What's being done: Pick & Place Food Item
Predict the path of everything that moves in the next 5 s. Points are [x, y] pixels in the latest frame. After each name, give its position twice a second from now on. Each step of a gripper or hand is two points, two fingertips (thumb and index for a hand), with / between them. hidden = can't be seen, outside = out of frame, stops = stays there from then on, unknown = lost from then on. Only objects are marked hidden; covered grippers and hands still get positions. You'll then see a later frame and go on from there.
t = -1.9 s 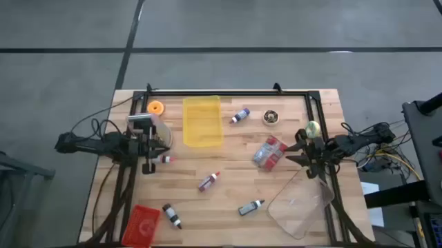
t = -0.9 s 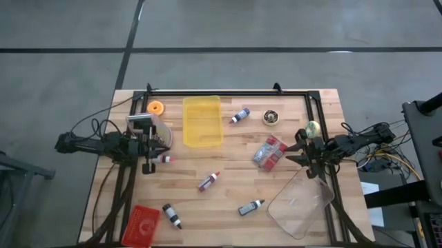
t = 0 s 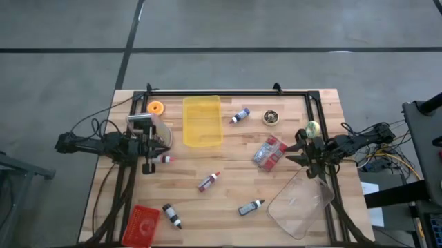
robot's right gripper: [285, 157]/[284, 151] [285, 157]/[284, 151] [285, 157]/[284, 151] [286, 157]/[284, 151] [285, 157]/[284, 151] [284, 147]/[284, 141] [281, 146]/[282, 140] [276, 141]/[277, 135] [265, 125]/[267, 120] [253, 116]/[254, 110] [246, 113]/[246, 108]

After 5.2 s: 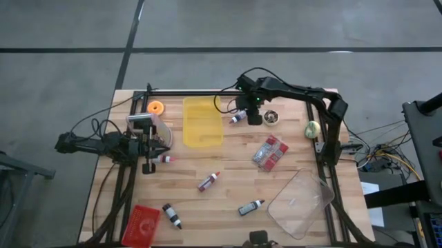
human hand: outside [265, 247]/[265, 241] [262, 247]/[261, 241] [262, 246]/[260, 240] [262, 246]/[260, 239] [261, 246]/[259, 237] [260, 245]/[258, 236] [260, 245]/[258, 236] [262, 246]/[259, 238] [263, 246]/[262, 240] [264, 247]/[263, 242]
robot's right gripper: [247, 114]/[246, 110] [242, 115]/[240, 110] [240, 117]/[238, 112] [240, 117]/[239, 113] [241, 118]/[239, 113] [242, 121]/[238, 112] [242, 123]/[238, 113] [241, 124]/[237, 114] [242, 126]/[239, 117] stops

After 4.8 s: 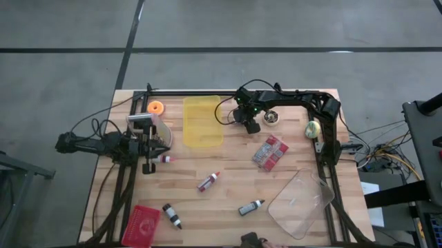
purple food coloring bottle: [242, 119] [242, 119] [242, 119] [241, 114] [231, 114] [221, 114] [213, 121] [209, 127] [208, 132] [209, 135] [210, 137]
robot's right gripper: [241, 124]/[239, 118] [241, 123]/[240, 119] [241, 123]/[240, 119] [240, 118]/[238, 113] [232, 112]/[231, 106] [220, 118]/[218, 113] [212, 126]/[210, 120] [207, 131]/[205, 126] [207, 136]/[206, 131] [208, 139]/[207, 135] [208, 140]/[207, 135]

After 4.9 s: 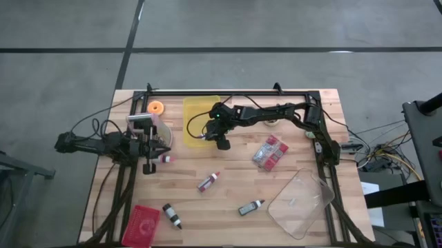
robot's right gripper: [208, 140]/[207, 135] [209, 141]/[208, 136] [211, 142]/[210, 137] [211, 142]/[210, 137] [211, 143]/[210, 136] [211, 144]/[209, 136] [211, 144]/[209, 136] [210, 142]/[208, 134] [208, 136]/[206, 128] [209, 130]/[206, 120] [217, 139]/[214, 129]

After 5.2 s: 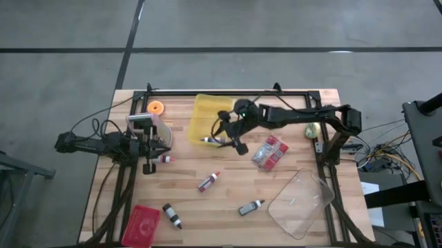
robot's right gripper: [217, 147]/[213, 138] [221, 165]/[215, 156] [214, 175]/[208, 166] [210, 181]/[204, 172] [212, 183]/[207, 174] [215, 184]/[210, 176] stops

